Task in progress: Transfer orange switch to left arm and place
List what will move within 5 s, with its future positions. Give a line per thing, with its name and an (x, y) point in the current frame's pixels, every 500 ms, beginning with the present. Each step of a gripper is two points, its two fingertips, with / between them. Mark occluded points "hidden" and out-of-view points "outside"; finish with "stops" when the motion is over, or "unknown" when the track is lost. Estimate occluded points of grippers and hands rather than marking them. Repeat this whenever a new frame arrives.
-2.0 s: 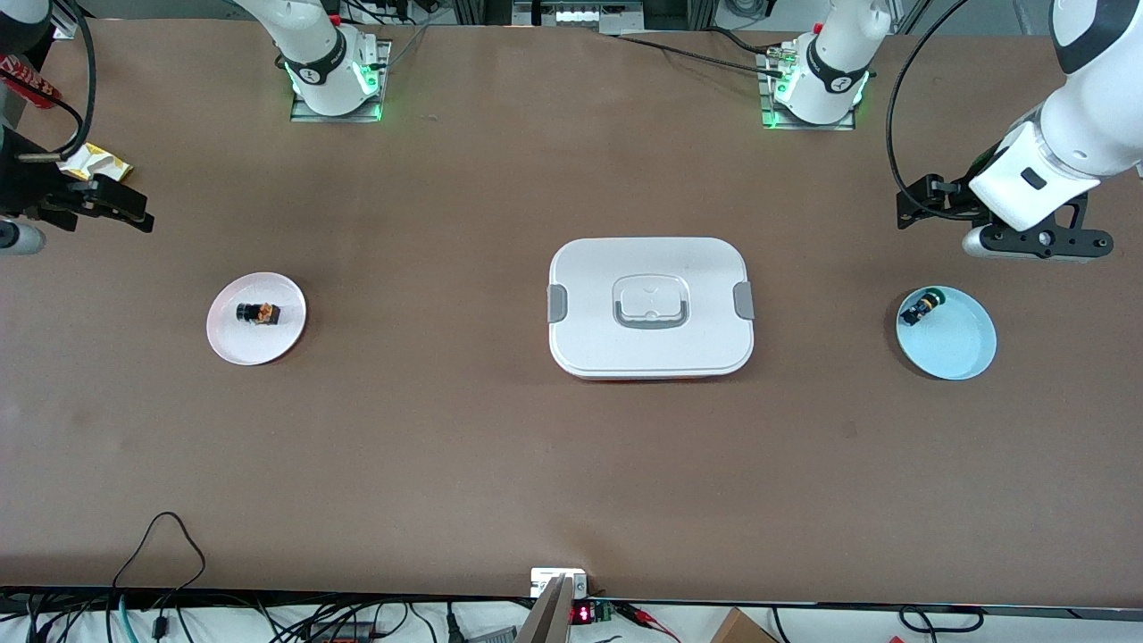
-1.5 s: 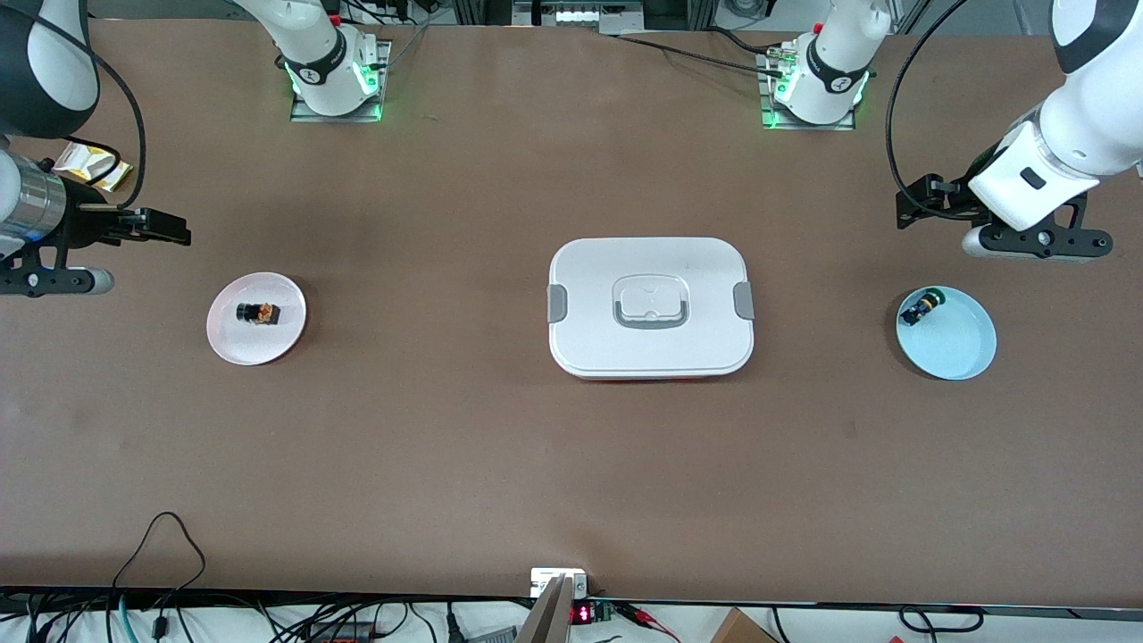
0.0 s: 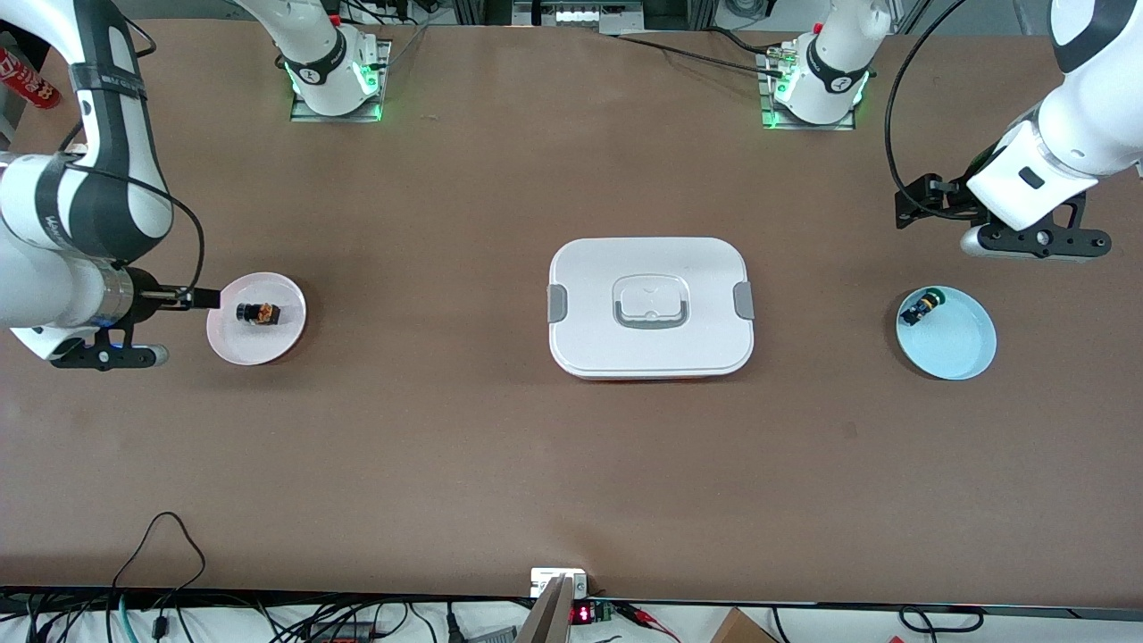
robot's right gripper: (156, 300)/(214, 301) (182, 317)/(234, 319) (207, 308)/(255, 311) (213, 310)/(261, 312) (224, 316)/(271, 317) (231, 317)/(277, 318) (235, 314)/(280, 315) (236, 311)/(280, 312) (245, 311)/(278, 312) (233, 317)/(271, 315) (223, 310)/(266, 303)

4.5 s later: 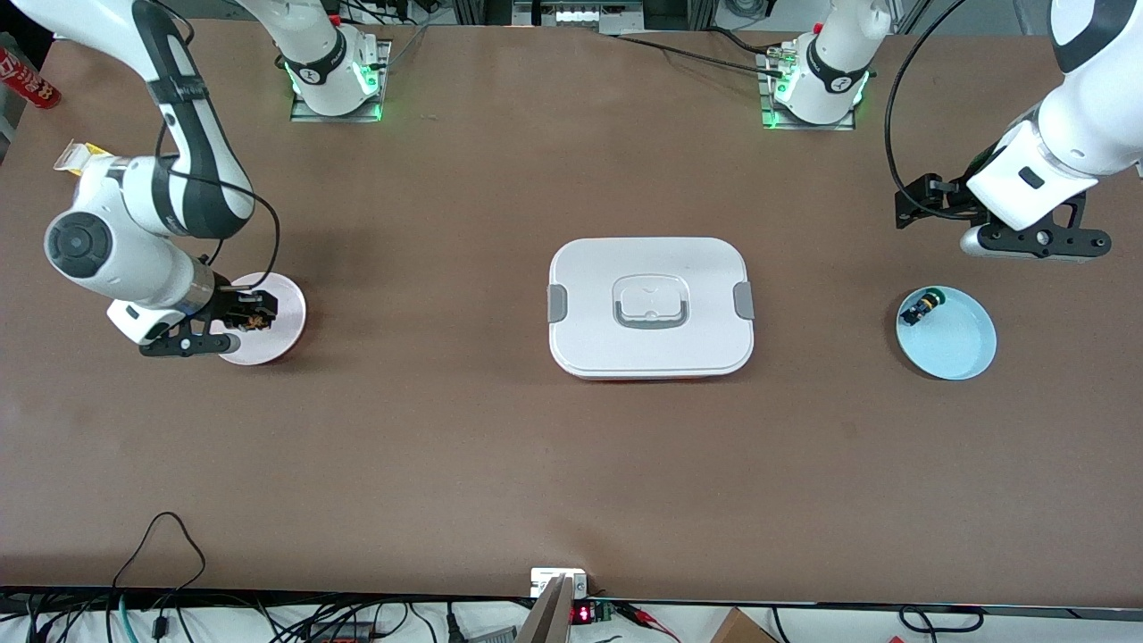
orange and black switch: (257, 309) (255, 295) (271, 296) (349, 263) (428, 224) (490, 216) (550, 215) (581, 215) (607, 217) (631, 218) (632, 218)
robot's left gripper: (901, 222)/(969, 226) (901, 222)/(969, 226) (901, 222)/(969, 226) (901, 222)/(969, 226) (896, 218)/(962, 222) (826, 199)/(870, 210) (757, 217)/(771, 223) (686, 232)/(694, 239) (663, 228)/(671, 238) (633, 191)/(643, 205) (627, 196)/(637, 208)
robot's right gripper: (231, 318)/(269, 315) (222, 309)/(266, 302) (245, 312)/(284, 291) (338, 289)/(368, 246) (420, 257)/(436, 205) (491, 235)/(495, 179) (561, 243)/(559, 186) (613, 251)/(611, 197) (641, 243)/(641, 188) stops

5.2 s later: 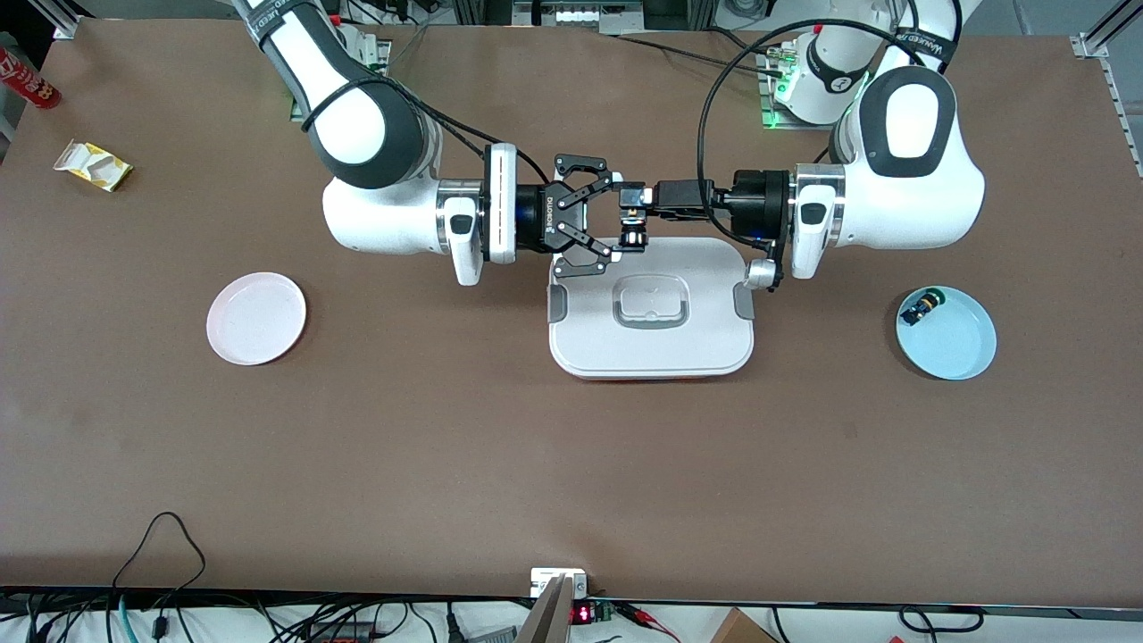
orange and black switch: (632, 218) (633, 220) (634, 221) (678, 232) (730, 245) hidden hidden (962, 353) (958, 360) (957, 358) (951, 354)
robot's left gripper: (623, 198)/(631, 206) (624, 202)/(629, 207) (624, 202)/(629, 208) (632, 201)/(639, 210) (714, 220)/(727, 236) (821, 249)/(836, 268) (914, 286)/(926, 307) (976, 339)/(983, 359) (969, 350)/(974, 370) (969, 348)/(973, 368) (962, 345)/(966, 364)
robot's right gripper: (644, 245)/(645, 190) (644, 248)/(645, 193) (630, 266)/(632, 193) (601, 286)/(608, 214) (530, 319)/(538, 247) (441, 315)/(440, 244) (436, 303)/(433, 236) (400, 301)/(405, 250) (362, 289)/(385, 262) (316, 269)/(356, 260) (209, 256)/(269, 251)

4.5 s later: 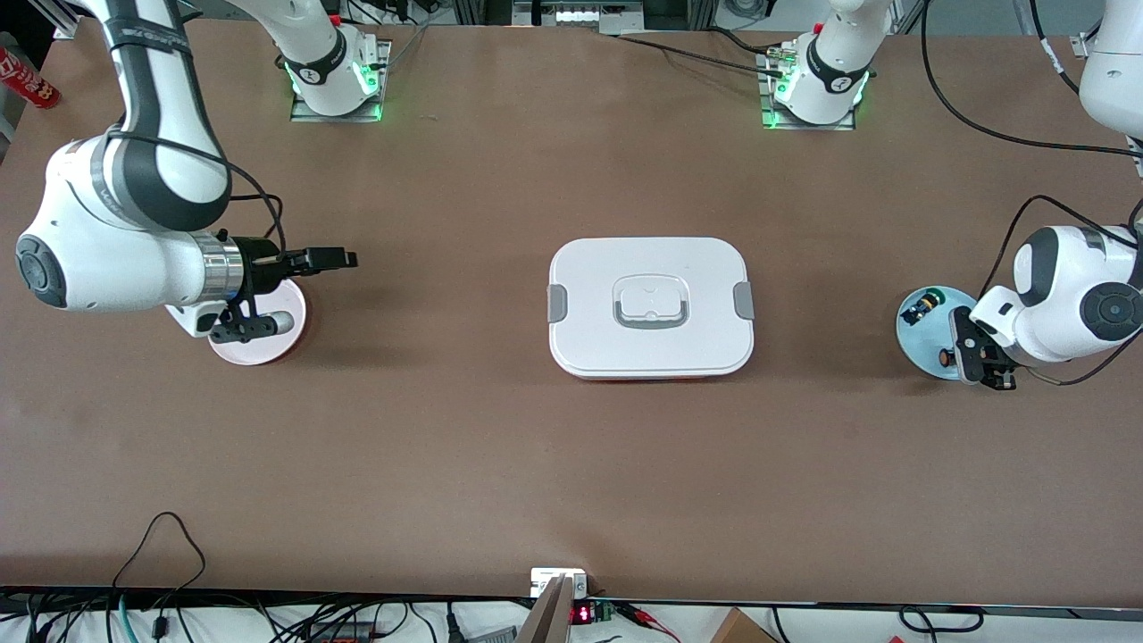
robot's left gripper: (968, 348)/(972, 368) (961, 344)/(965, 364) (959, 335)/(964, 369) (973, 321)/(981, 369) (970, 296)/(985, 348) (930, 262)/(967, 307) (911, 251)/(965, 287) (923, 275)/(992, 282) (916, 241)/(985, 246) stops
robot's right gripper: (310, 268)/(351, 260) (199, 256)/(261, 251) (109, 276)/(182, 277) (59, 268)/(126, 274) (89, 257)/(155, 265) (94, 238)/(162, 241) stops

